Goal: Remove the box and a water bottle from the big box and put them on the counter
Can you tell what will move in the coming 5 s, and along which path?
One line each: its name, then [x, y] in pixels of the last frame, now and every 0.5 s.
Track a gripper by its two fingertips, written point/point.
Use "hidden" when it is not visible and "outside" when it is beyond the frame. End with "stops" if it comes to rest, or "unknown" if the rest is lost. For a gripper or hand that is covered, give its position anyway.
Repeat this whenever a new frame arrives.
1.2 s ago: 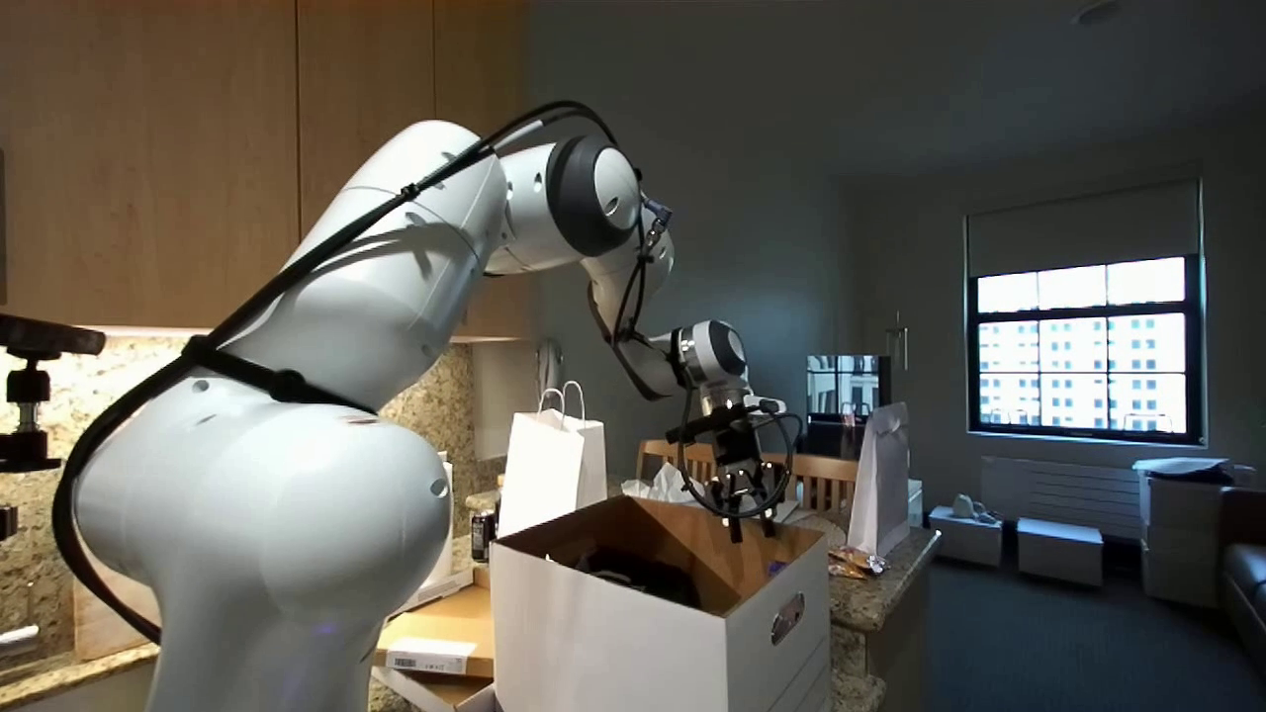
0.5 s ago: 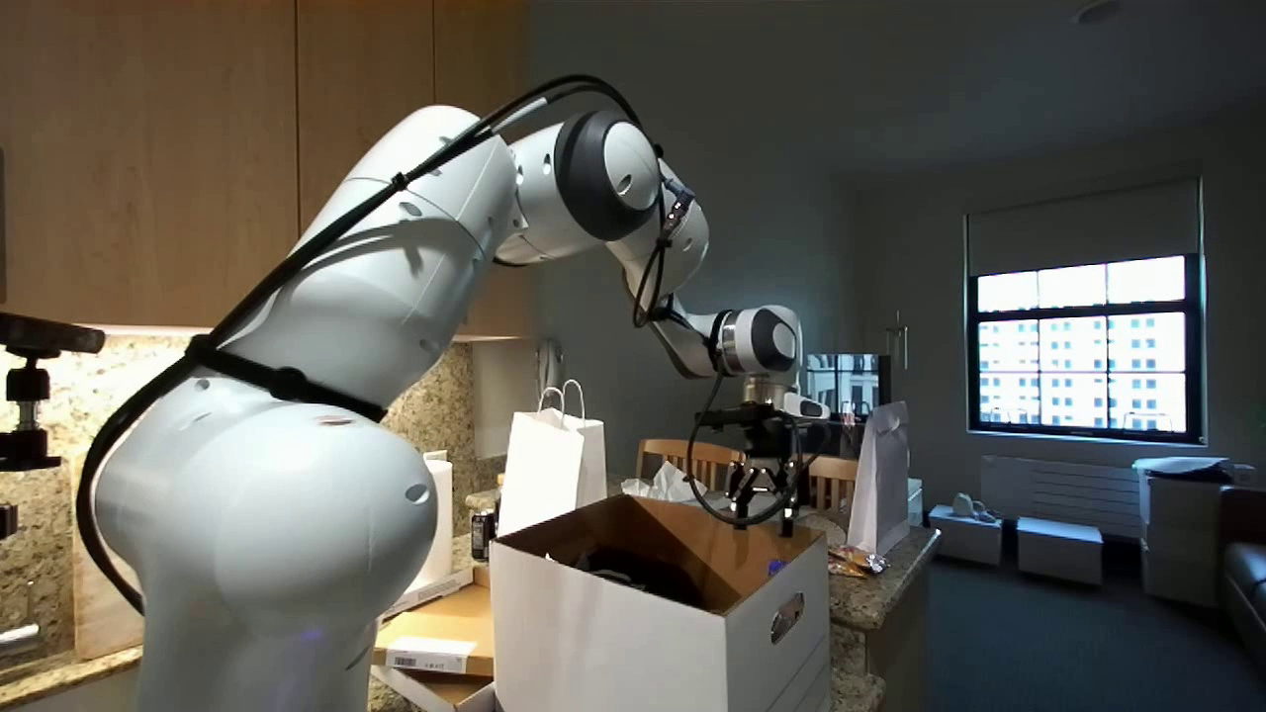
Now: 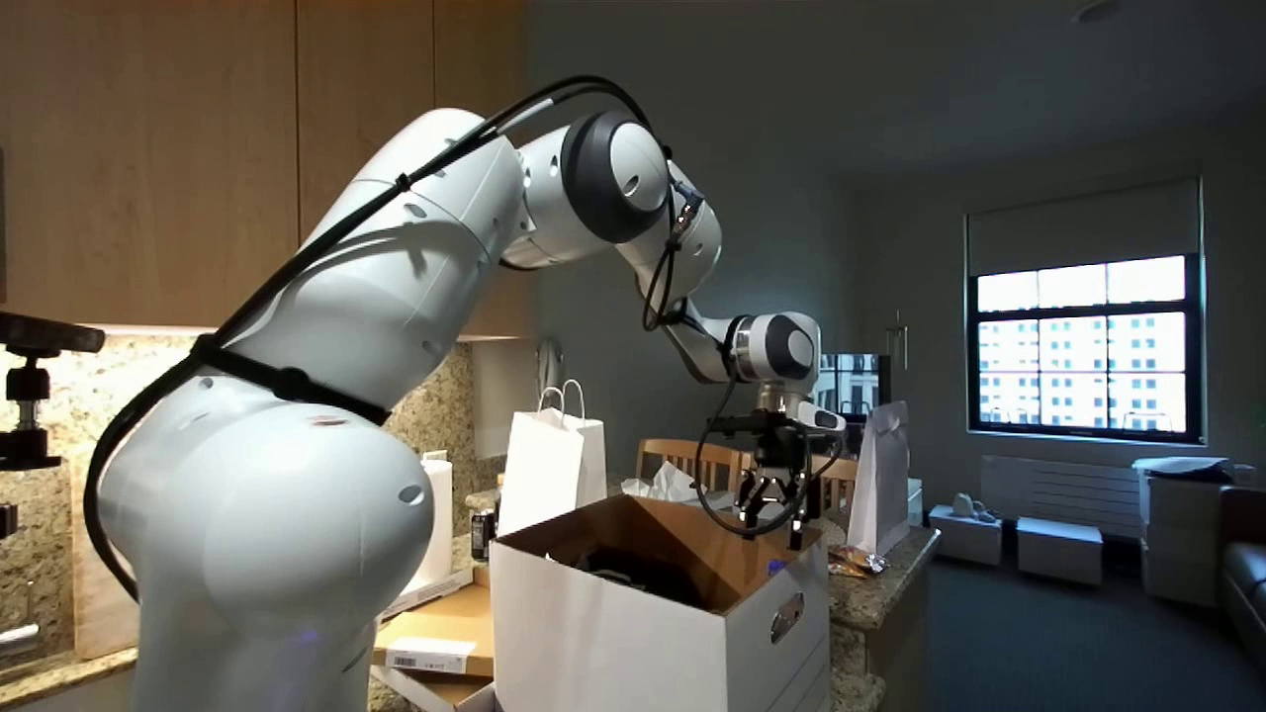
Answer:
clear water bottle with blue cap: [783, 629] [783, 629] [783, 629] [783, 629] [781, 629] [775, 617] [750, 574] [706, 506] [644, 436] [582, 435] [543, 464]
gripper: [793, 550]/[752, 542] [781, 567]/[749, 560] [785, 568]/[753, 561] [789, 573]/[761, 568] [783, 577]/[767, 574] [782, 569]/[766, 567] [756, 523]/[739, 525] [711, 453]/[695, 455] [648, 382]/[633, 386] [575, 381]/[559, 384] [546, 420]/[530, 422]

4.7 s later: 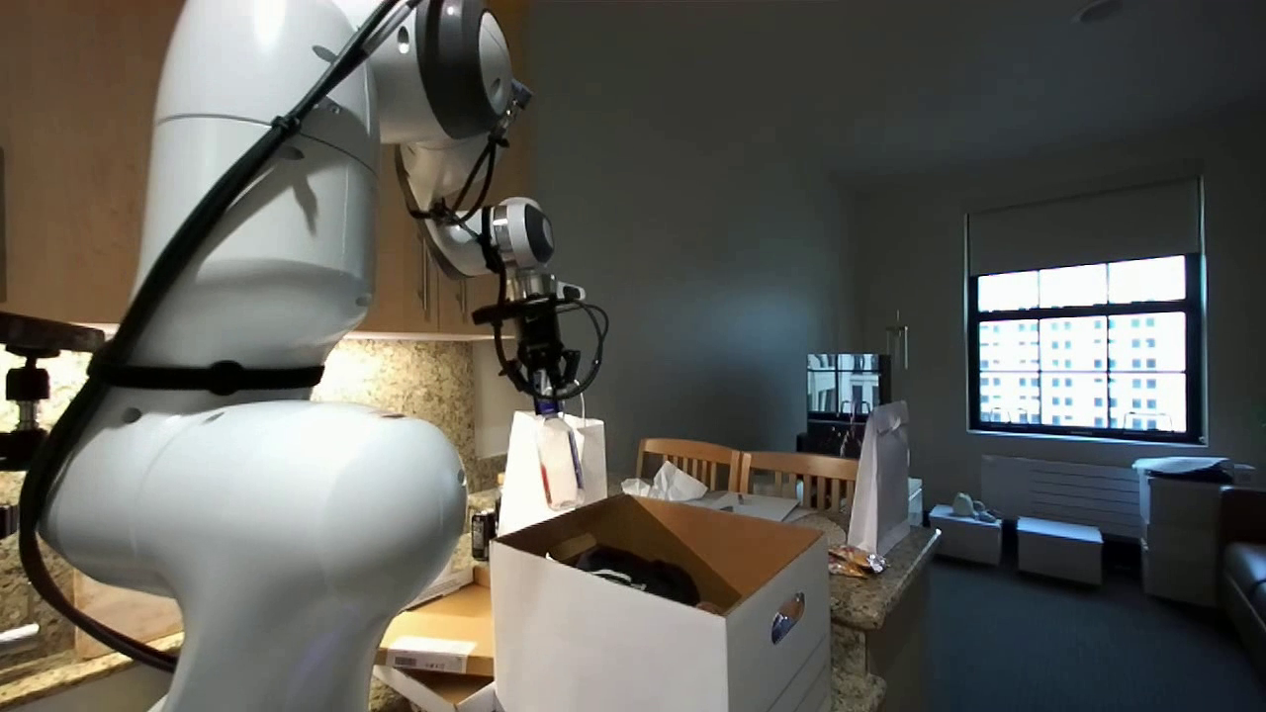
clear water bottle with blue cap: [556, 455] [532, 472] [549, 521] [538, 571] [507, 560] [496, 567] [496, 579] stops
gripper: [560, 411]/[544, 413] [534, 426]/[518, 428] [553, 470]/[538, 471] [538, 531]/[523, 531] [510, 512]/[495, 513] [500, 525]/[486, 526] [499, 537]/[485, 539] [515, 531]/[488, 534] [540, 511]/[502, 518] [578, 455]/[544, 463] [621, 428]/[585, 435]

